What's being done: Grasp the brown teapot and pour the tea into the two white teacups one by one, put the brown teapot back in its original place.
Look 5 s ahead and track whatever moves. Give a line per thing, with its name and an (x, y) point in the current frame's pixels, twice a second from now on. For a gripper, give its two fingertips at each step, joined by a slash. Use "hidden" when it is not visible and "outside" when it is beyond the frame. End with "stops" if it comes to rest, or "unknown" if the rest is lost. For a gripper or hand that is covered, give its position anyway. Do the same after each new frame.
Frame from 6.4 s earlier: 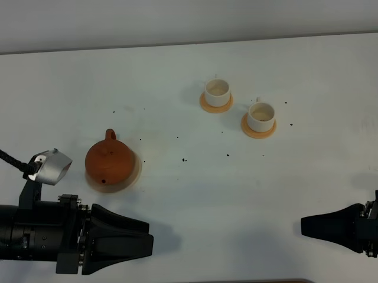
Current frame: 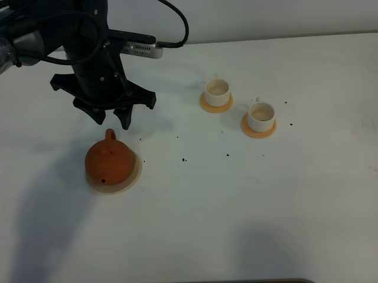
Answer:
left gripper: (100, 124)/(126, 130) (98, 126)/(124, 131) (97, 127)/(121, 132) (95, 128)/(119, 133) (93, 129)/(117, 134) (92, 130)/(115, 135) (90, 134)/(112, 138) (89, 137)/(109, 142) (87, 141)/(106, 146) (86, 145)/(104, 150) (84, 148)/(101, 153)

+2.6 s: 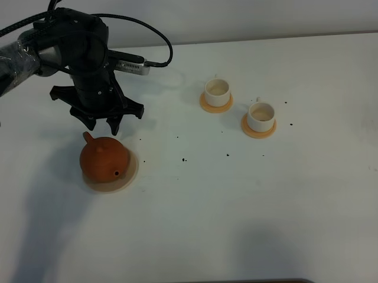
left gripper: (92, 130)/(115, 135) (90, 134)/(112, 139) (89, 138)/(109, 143) (87, 141)/(106, 146) (85, 145)/(103, 150) (84, 149)/(100, 154) (82, 152)/(98, 158) (81, 156)/(95, 161) (79, 160)/(92, 165) (78, 163)/(89, 169) (76, 167)/(86, 173)

